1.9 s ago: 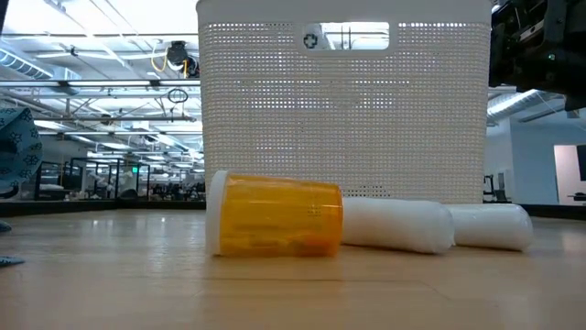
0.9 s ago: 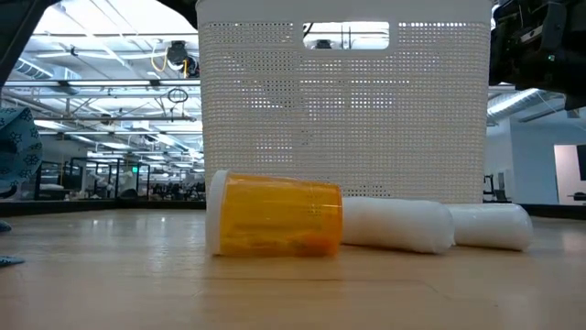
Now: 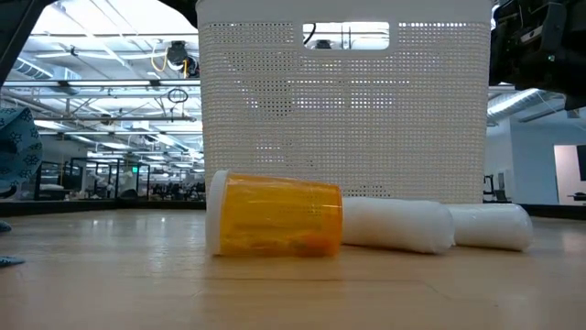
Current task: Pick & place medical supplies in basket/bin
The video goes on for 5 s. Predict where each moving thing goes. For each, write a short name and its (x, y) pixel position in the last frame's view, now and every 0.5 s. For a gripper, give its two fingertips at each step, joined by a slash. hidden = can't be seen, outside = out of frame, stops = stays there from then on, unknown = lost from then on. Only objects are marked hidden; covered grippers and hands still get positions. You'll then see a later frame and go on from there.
robot's left gripper: (298, 128)/(298, 128) (293, 125)/(295, 121) (293, 41)/(291, 36) (252, 4)/(252, 4) (220, 41)/(220, 41) (197, 68)/(197, 68) (194, 72)/(194, 72) stops
robot's right gripper: (433, 62)/(433, 62) (434, 62)/(434, 62) (434, 62)/(434, 62) (433, 63)/(433, 63) (433, 65)/(433, 65) (433, 68)/(433, 68) (432, 69)/(432, 69) (439, 38)/(439, 38) outside outside outside

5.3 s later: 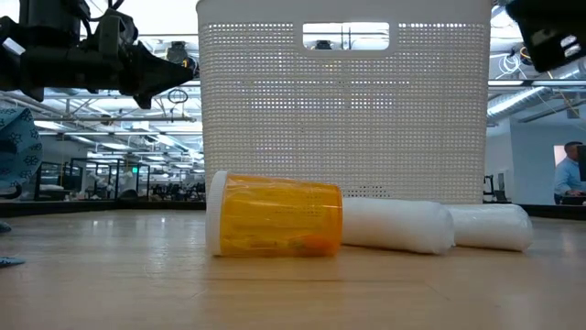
white gauze roll: (472, 226) (472, 226) (472, 226) (472, 226) (473, 226) (471, 190) (460, 50) hidden hidden hidden hidden
robot's right gripper: (518, 45)/(506, 53) (517, 106)/(473, 132) (516, 185)/(481, 192) (474, 214)/(455, 215) (468, 283)/(456, 273) (469, 271)/(462, 267) (456, 49)/(448, 59) outside outside outside outside

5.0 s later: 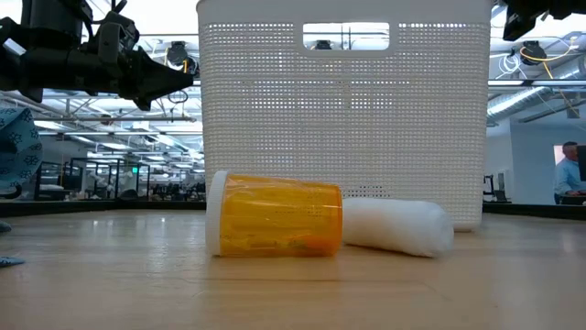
robot's left gripper: (195, 80)/(194, 79) (195, 82)/(194, 80) (195, 83)/(195, 81) (195, 83)/(195, 82) (195, 86)/(195, 85) (195, 86)/(195, 85) (195, 86)/(195, 85) (195, 86)/(195, 85) (195, 87)/(195, 86) (195, 88)/(195, 86) (194, 92)/(194, 91)
robot's right gripper: outside outside (398, 1)/(397, 4) (338, 82)/(337, 84) (330, 153)/(328, 153) (341, 203)/(338, 202) (350, 214)/(347, 214) (349, 214)/(340, 213) (339, 187)/(329, 187) (330, 107)/(329, 107) (364, 51)/(364, 51)

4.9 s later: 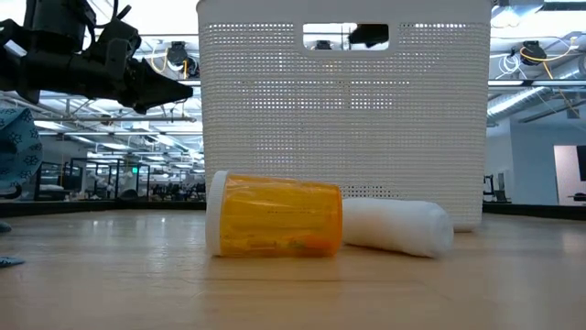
orange pill bottle with white cap: (274, 215) (274, 215) (274, 215) (274, 215) (274, 215) (274, 215) (274, 215) (274, 215) (274, 215) (274, 217) (267, 7)
robot's left gripper: (194, 92)/(194, 91) (194, 93)/(194, 92) (194, 91)/(194, 89) (194, 94)/(194, 92) (175, 18)/(171, 13) outside (255, 3)/outside (262, 136)/(237, 103) (273, 227)/(253, 241) (265, 244)/(245, 249) (270, 53)/(240, 2)
robot's right gripper: (351, 53)/(351, 53) (409, 39)/(409, 39) (429, 61)/(429, 61) (444, 66)/(444, 66) (448, 69)/(448, 69) stops

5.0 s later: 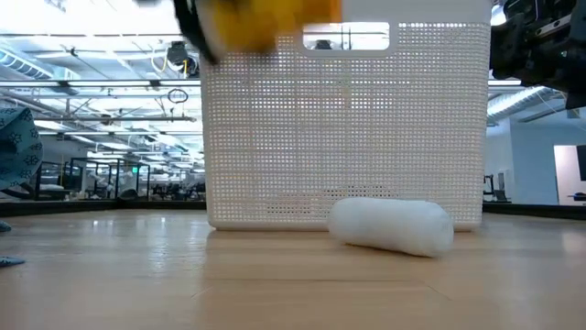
orange pill bottle with white cap: (267, 7) hidden hidden (201, 16) (203, 13) hidden hidden (341, 110) (339, 124) (335, 88) hidden
robot's left gripper: (270, 53)/(240, 2) outside outside (201, 11)/outside (199, 43)/(189, 32) outside (298, 10)/outside (337, 104)/(333, 90) (333, 151)/(329, 139) (346, 103)/(342, 92) (355, 177)/(350, 169)

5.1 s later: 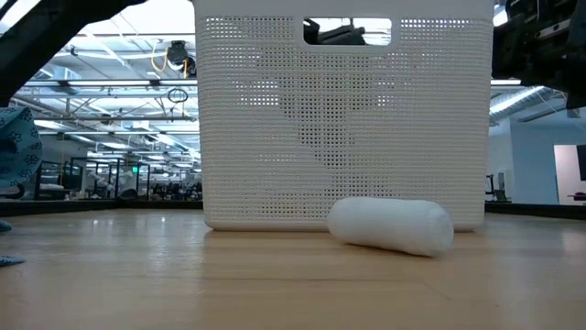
robot's left gripper: (354, 188)/(347, 181) (351, 195)/(342, 186) (348, 200)/(333, 193) (353, 144)/(340, 144) (299, 49)/(289, 40) (230, 26)/(230, 26) (219, 66)/(219, 65) (211, 70)/(211, 70) (211, 78)/(211, 77) stops
robot's right gripper: (448, 70)/(448, 70) (448, 72)/(448, 72) (448, 71)/(448, 71) (448, 72)/(448, 72) (447, 76)/(447, 76) (444, 77)/(444, 77) (438, 73)/(438, 73) (446, 41)/(446, 41) (443, 0)/(443, 0) outside outside

